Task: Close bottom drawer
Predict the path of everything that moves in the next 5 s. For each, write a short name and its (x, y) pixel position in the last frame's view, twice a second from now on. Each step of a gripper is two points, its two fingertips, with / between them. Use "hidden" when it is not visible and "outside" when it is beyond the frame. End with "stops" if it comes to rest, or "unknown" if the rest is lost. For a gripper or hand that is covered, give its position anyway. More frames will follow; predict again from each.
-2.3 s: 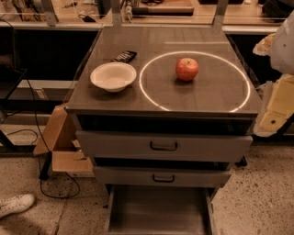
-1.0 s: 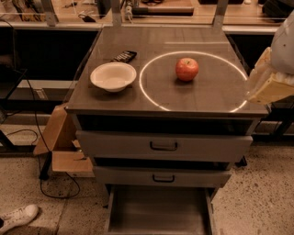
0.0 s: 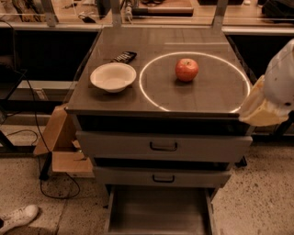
robot gripper with yellow fingers: (239, 113)/(239, 119) (232, 130)/(232, 136) (224, 146)/(224, 152) (220, 173)/(221, 179) (216, 200)/(217, 206) (201, 224)/(202, 227) outside outside outside outside outside

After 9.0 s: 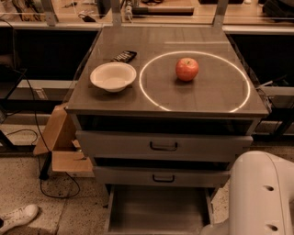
grey drawer with black handle: (159, 216) (159, 216) (159, 216) (159, 216) (159, 216) (159, 216) (159, 216) (159, 211) (159, 209) stops

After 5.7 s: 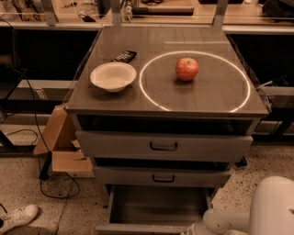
grey drawer with black handle: (159, 208) (159, 204) (159, 203) (159, 201) (159, 198) (159, 196) (159, 196) (159, 195) (159, 194) stops
robot gripper with yellow fingers: (181, 233)/(181, 233) (173, 231)/(172, 233) (165, 230)/(164, 233) (161, 227)/(160, 232) (161, 221)/(161, 226) (163, 216)/(162, 221) (167, 215)/(166, 220) (164, 213)/(164, 218) (157, 208)/(157, 213) (159, 203)/(158, 208) (172, 201)/(171, 206)

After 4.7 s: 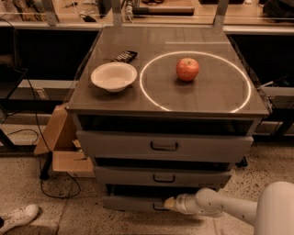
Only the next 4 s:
robot gripper with yellow fingers: (165, 202)/(164, 207) (175, 201)/(175, 206) (179, 201)/(178, 206) (167, 201)/(165, 206) (155, 201)/(154, 206) (157, 200)/(156, 204) (159, 198)/(158, 203) (162, 197)/(161, 201) (164, 196)/(163, 201)

